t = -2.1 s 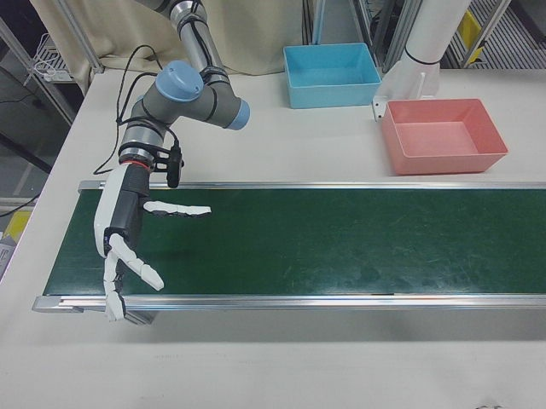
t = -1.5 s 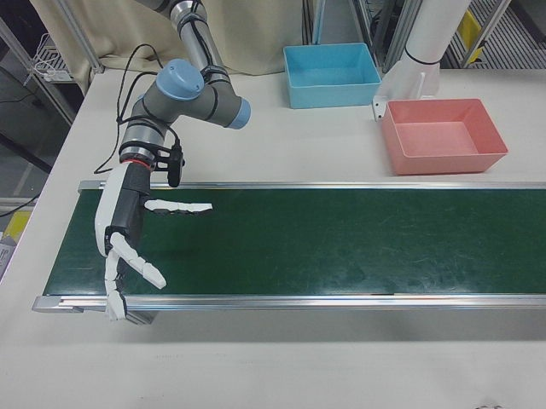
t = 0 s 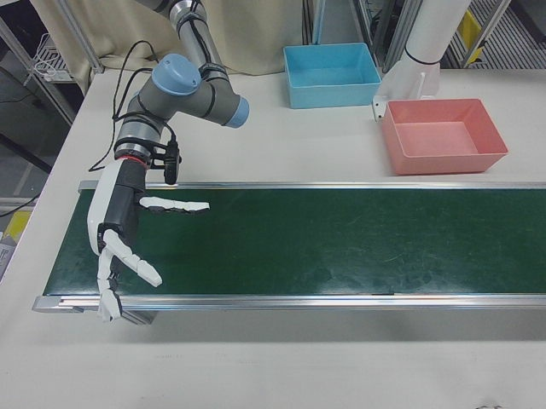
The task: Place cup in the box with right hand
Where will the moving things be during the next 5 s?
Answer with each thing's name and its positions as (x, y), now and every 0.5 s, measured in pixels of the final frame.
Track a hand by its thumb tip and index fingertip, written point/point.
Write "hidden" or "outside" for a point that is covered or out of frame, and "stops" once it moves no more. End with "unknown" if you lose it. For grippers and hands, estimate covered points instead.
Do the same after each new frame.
five-fingered robot hand: (208, 206)/(160, 284) (209, 206)/(160, 285) (209, 206)/(160, 285) (207, 207)/(160, 283) (206, 207)/(160, 281) (210, 206)/(166, 280) (215, 205)/(173, 279) (219, 205)/(179, 278) (224, 205)/(184, 278) (230, 204)/(193, 278) (240, 203)/(207, 278)

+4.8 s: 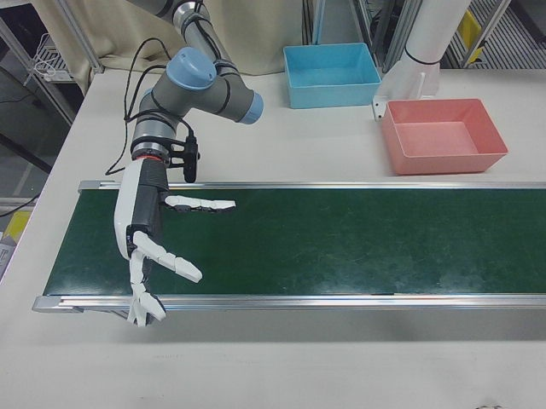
five-fingered robot hand: (235, 204)/(200, 279) (250, 200)/(221, 278) (260, 200)/(235, 276) (269, 201)/(247, 273) (276, 193)/(250, 273) (283, 185)/(253, 272) (287, 180)/(263, 268) (292, 175)/(272, 264) (291, 176)/(272, 266) stops

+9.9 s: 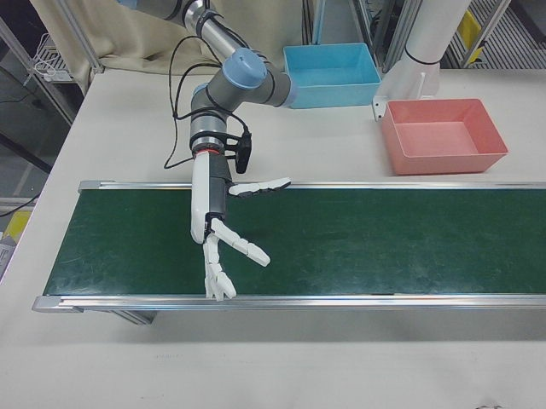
blue plastic cup: hidden hidden (544, 230) (544, 228) (542, 225) (540, 223) (533, 222) (524, 221) (514, 221) (504, 221) (493, 221)
five-fingered robot hand: (289, 181)/(268, 262) (289, 181)/(268, 262) (289, 181)/(269, 262) (290, 182)/(269, 263) (291, 183)/(270, 263) (292, 184)/(270, 264) (291, 184)/(271, 263) (292, 185)/(272, 264) (294, 186)/(276, 268) (298, 187)/(281, 268) (302, 187)/(286, 267)

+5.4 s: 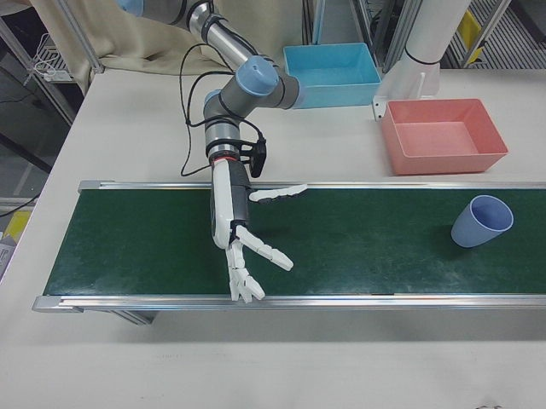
blue plastic cup: (483, 221) (472, 221) (460, 221) (449, 221) (437, 221) (426, 220) (415, 220) (403, 220) (391, 220) (380, 220) (370, 220)
five-fingered robot hand: (306, 187)/(291, 267) (308, 185)/(293, 265) (309, 184)/(296, 264) (310, 185)/(297, 265) (313, 192)/(296, 269) (314, 188)/(301, 267) (315, 187)/(305, 265) (320, 189)/(309, 265) (324, 192)/(314, 266) (329, 192)/(322, 264) (335, 191)/(333, 261)

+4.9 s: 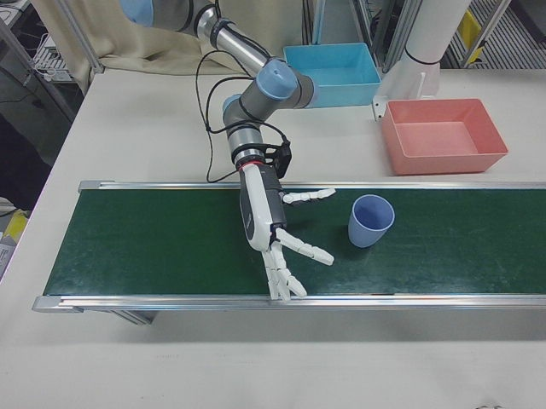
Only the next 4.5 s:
blue plastic cup: (371, 220) (358, 220) (345, 220) (342, 222) (338, 224) (372, 196) (415, 159) (453, 125) (417, 120) (396, 115)
five-fingered robot hand: (334, 191)/(332, 262) (342, 191)/(343, 260) (350, 191)/(353, 258) (346, 198)/(356, 250) (342, 204)/(358, 241) (375, 176)/(398, 205) (417, 140)/(448, 161) (454, 106)/(491, 121) (419, 104)/(450, 118) (401, 104)/(430, 119)

